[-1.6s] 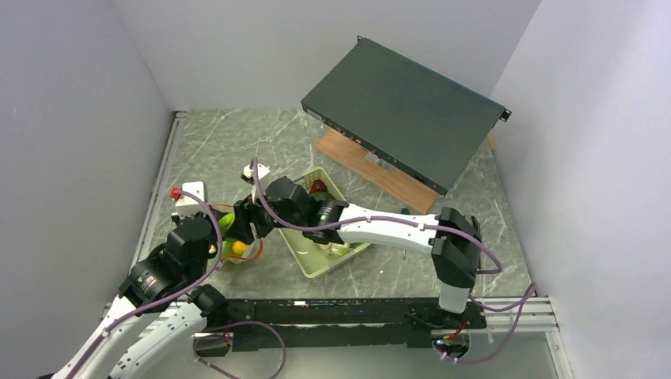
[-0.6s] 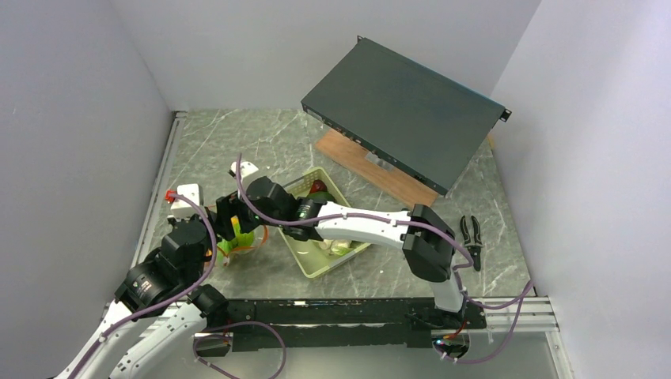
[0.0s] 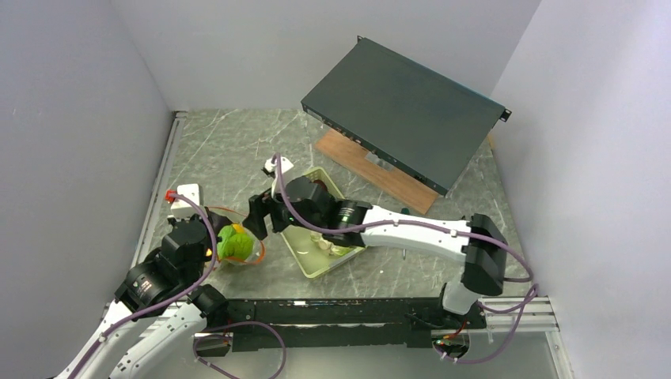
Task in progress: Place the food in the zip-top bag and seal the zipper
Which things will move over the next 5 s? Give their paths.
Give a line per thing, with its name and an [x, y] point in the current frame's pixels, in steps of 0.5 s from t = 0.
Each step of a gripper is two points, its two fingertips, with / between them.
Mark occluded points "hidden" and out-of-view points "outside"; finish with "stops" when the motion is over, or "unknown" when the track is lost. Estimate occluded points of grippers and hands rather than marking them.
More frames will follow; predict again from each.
dark green avocado: hidden hidden hidden hidden hidden hidden [279, 210] [249, 231] [234, 228] [225, 229] [229, 243]
robot's right gripper: [244, 222]/[266, 207] [293, 213]/[315, 197] [305, 206]/[320, 189] [314, 213]/[324, 194] [315, 209]/[324, 194] [308, 202]/[320, 187] [285, 219]/[298, 205] [251, 245]/[262, 232] [237, 240]/[251, 229] [222, 239]/[238, 231] [218, 241]/[239, 230]

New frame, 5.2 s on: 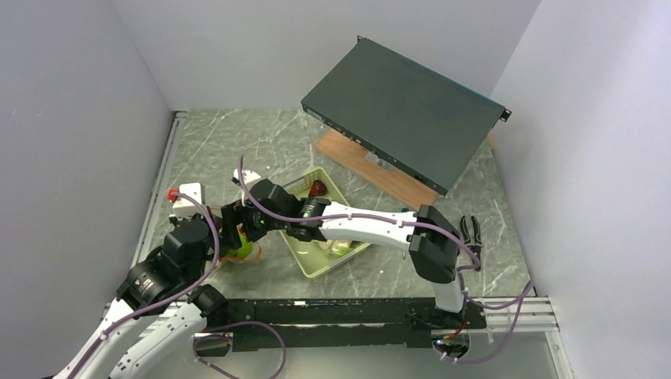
dark red apple: [318, 188] hidden hidden hidden hidden hidden hidden hidden hidden hidden [276, 213]
robot's right gripper: [220, 242]/[240, 231] [246, 234]/[265, 220] [293, 214]/[317, 197] [302, 204]/[322, 186] [308, 206]/[324, 186] [310, 201]/[326, 182] [309, 197]/[324, 182] [309, 195]/[322, 183] [315, 193]/[317, 192] [309, 200]/[313, 198] [275, 218]/[280, 214]

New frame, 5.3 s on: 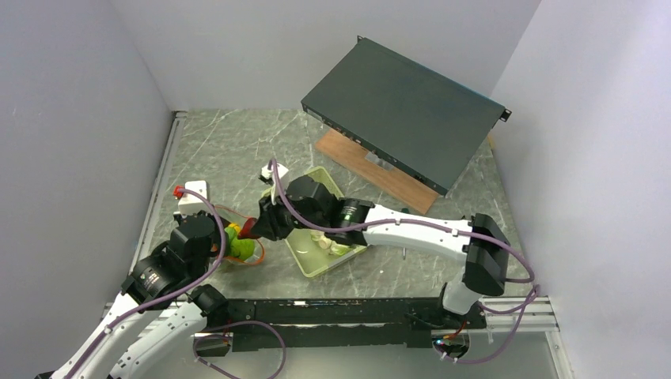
clear zip-top bag with orange zipper: [233, 237] [233, 237] [233, 235] [233, 235] [231, 234] [228, 231] [225, 229] [235, 233] [248, 242] stops
round bright green vegetable: [242, 247] [242, 247] [243, 243] [243, 243] [242, 241] [239, 235] [236, 228] [235, 223] [239, 232] [242, 238] [244, 241]
dark green avocado: [221, 242] [221, 242] [222, 242] [222, 243] [221, 244] [220, 243] [218, 242] [231, 249] [254, 263] [259, 267] hidden
dark red apple: [248, 228] [233, 225] [228, 227] [232, 229] [232, 227] [227, 222] [221, 217] [214, 214] hidden hidden hidden
yellow lemon: [236, 231] hidden hidden hidden hidden hidden [242, 221] [256, 243] [271, 248] [273, 252] [274, 252]
robot's left gripper: [210, 213]/[210, 213] [210, 213]/[210, 213] [209, 213]/[209, 213] [208, 213]/[208, 213] [208, 213]/[208, 213] [208, 213]/[208, 213] [210, 216]/[210, 216] [226, 228]/[226, 228] [240, 235]/[240, 235] [235, 241]/[235, 241] [234, 242]/[234, 242]
robot's right gripper: [253, 229]/[257, 225] [237, 231]/[241, 227] [222, 226]/[234, 216] [239, 236]/[253, 225] [254, 240]/[271, 232] [258, 249]/[267, 245] [250, 235]/[250, 235] [234, 216]/[234, 216] [237, 218]/[237, 218] [232, 241]/[249, 223] [259, 291]/[272, 258]

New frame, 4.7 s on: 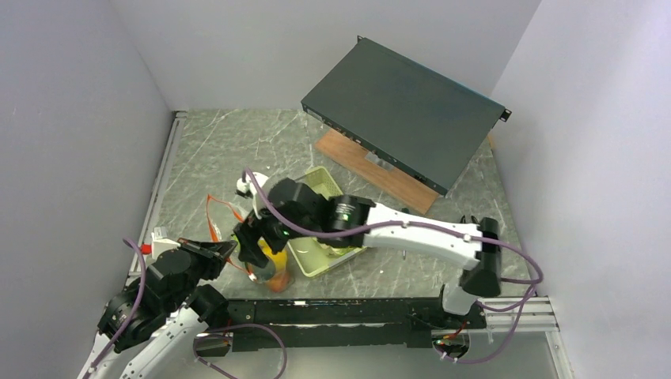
yellow lemon: [275, 253] [274, 251] [274, 247] [270, 232] hidden hidden hidden hidden hidden [268, 229] [268, 229]
robot's left gripper: [234, 242]/[234, 242] [232, 242]/[232, 242] [228, 244]/[229, 240] [215, 235]/[232, 232] [263, 250]/[272, 237] [250, 249]/[256, 234] [259, 257]/[265, 244] [264, 259]/[266, 247] [259, 254]/[261, 236] [262, 250]/[264, 234] [262, 249]/[265, 238]
robot's right gripper: [241, 257]/[259, 231] [253, 292]/[267, 261] [257, 267]/[257, 266] [265, 247]/[265, 247] stops

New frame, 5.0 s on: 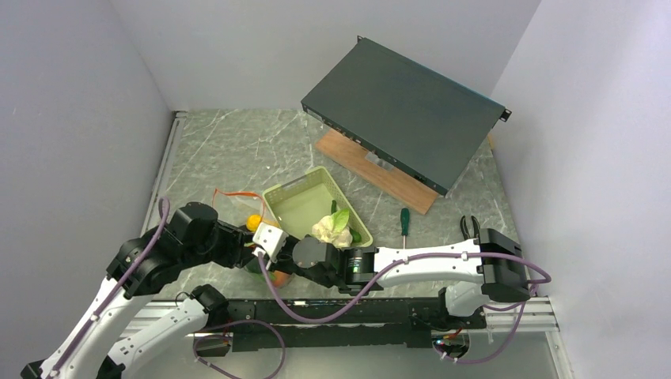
round bright green vegetable: [252, 243] [252, 245] [252, 245] [252, 245] [252, 245] [248, 253] [246, 257] [243, 256] [242, 254] stops
dark red apple: [245, 232] [244, 232] [244, 232] [244, 232] [244, 232] hidden hidden hidden hidden hidden [226, 241]
yellow lemon: [268, 229] [268, 229] [268, 229] [268, 229] [268, 229] [264, 233] [261, 237] hidden hidden hidden [266, 243]
oblong yellow fruit: [256, 223] [255, 224] [255, 224] [255, 224] [255, 224] [253, 227] [248, 233] [248, 230] [243, 229] stops
robot's left gripper: [262, 249]/[265, 238] [262, 248]/[263, 242] [258, 246]/[261, 238] [258, 249]/[261, 240] [259, 248]/[261, 244] [251, 241]/[251, 241] [245, 240]/[245, 240] [247, 241]/[247, 241] [245, 239]/[245, 239] [217, 228]/[217, 228] [192, 209]/[192, 209]
robot's right gripper: [264, 244]/[264, 244] [265, 246]/[265, 245] [264, 247]/[264, 247] [263, 247]/[263, 247] [262, 247]/[262, 247] [260, 248]/[260, 247] [262, 258]/[266, 249] [258, 261]/[266, 245] [256, 243]/[256, 242] [268, 249]/[268, 248] [279, 250]/[279, 250]

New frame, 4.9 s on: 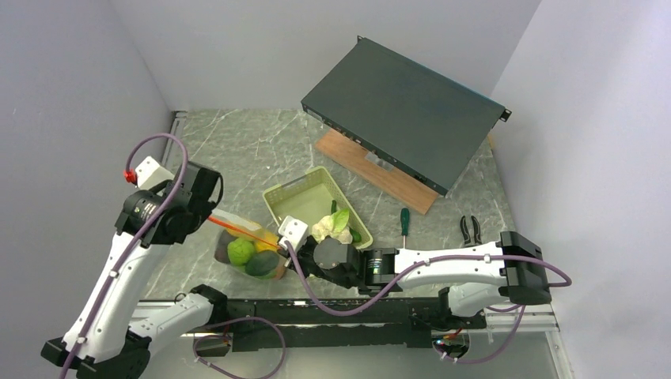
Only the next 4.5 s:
clear zip-top bag with orange zipper: [247, 247] [243, 245] [244, 247] [245, 249] [242, 242] [221, 197] [217, 156] [227, 167] [224, 176] [221, 177]
round bright green vegetable: [241, 251] [237, 250] [236, 251] [237, 251] [230, 242] [210, 197] [213, 160] [223, 173] [220, 183] [218, 184]
dark green avocado: [262, 263] [259, 261] [257, 260] [258, 260] [252, 249] [232, 200] [230, 167] hidden hidden hidden
dark red apple: [226, 241] [222, 242] [222, 243] [223, 245] [216, 240] [195, 197] hidden [235, 150] [233, 150] hidden
yellow lemon: [266, 243] [262, 244] [260, 245] [261, 245] [255, 235] [232, 187] [232, 149] [239, 159] [235, 166] hidden
oblong yellow fruit: [241, 231] [237, 231] [236, 231] [239, 233] [236, 225] [212, 180] [211, 138] [214, 153] [209, 165] hidden
orange-red peach: [278, 269] [275, 268] [274, 267] [275, 268] [269, 256] [247, 209] [243, 164] [254, 155] [254, 156] hidden
dark purple eggplant: [225, 252] [222, 253] [221, 255] [223, 255] [216, 249] [197, 204] hidden [223, 149] [221, 149] hidden
robot's left gripper: [196, 211]/[196, 211] [183, 207]/[183, 207] [173, 218]/[198, 192] [226, 235]/[240, 212] [233, 226]/[233, 226] [202, 173]/[202, 173] [202, 123]/[202, 123] [206, 203]/[215, 182] [192, 203]/[209, 177] [242, 141]/[266, 145]
robot's right gripper: [278, 250]/[278, 250] [275, 248]/[275, 248] [268, 239]/[268, 239] [268, 239]/[268, 239] [268, 251]/[276, 237] [305, 239]/[320, 222] [332, 233]/[348, 217] [338, 238]/[354, 223] [363, 215]/[393, 198] [409, 171]/[446, 158]

